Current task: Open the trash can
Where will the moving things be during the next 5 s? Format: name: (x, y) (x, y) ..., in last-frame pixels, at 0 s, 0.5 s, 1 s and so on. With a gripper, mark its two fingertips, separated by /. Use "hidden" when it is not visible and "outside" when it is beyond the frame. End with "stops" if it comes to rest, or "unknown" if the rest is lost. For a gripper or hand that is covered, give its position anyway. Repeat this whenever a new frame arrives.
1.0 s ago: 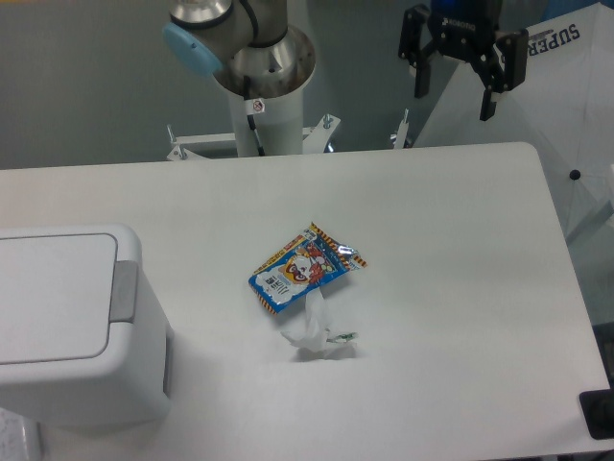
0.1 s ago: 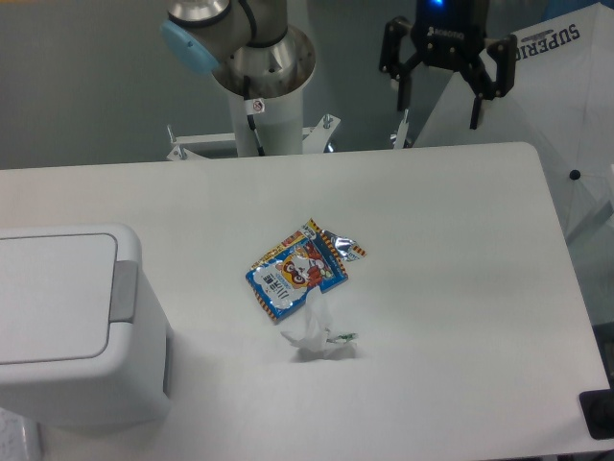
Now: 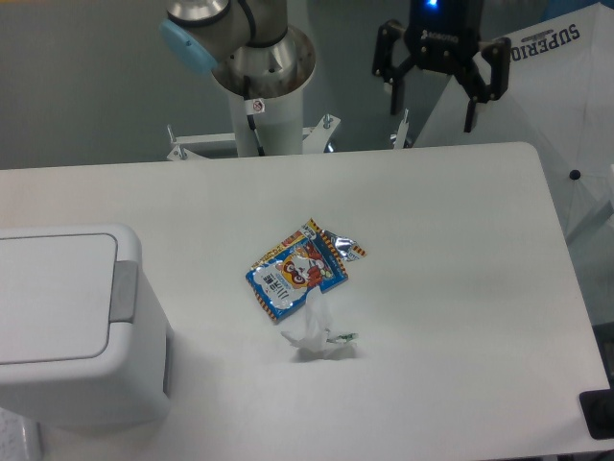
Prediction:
gripper: (472, 127)/(403, 112) (437, 151)/(364, 140) (398, 187)/(322, 179) (344, 219)/(268, 212) (293, 254)/(216, 252) (240, 286)/(161, 285) (222, 293)/(143, 292) (214, 298)/(135, 296) (214, 299)/(137, 298) (215, 301)/(138, 300) (216, 303)/(139, 302)

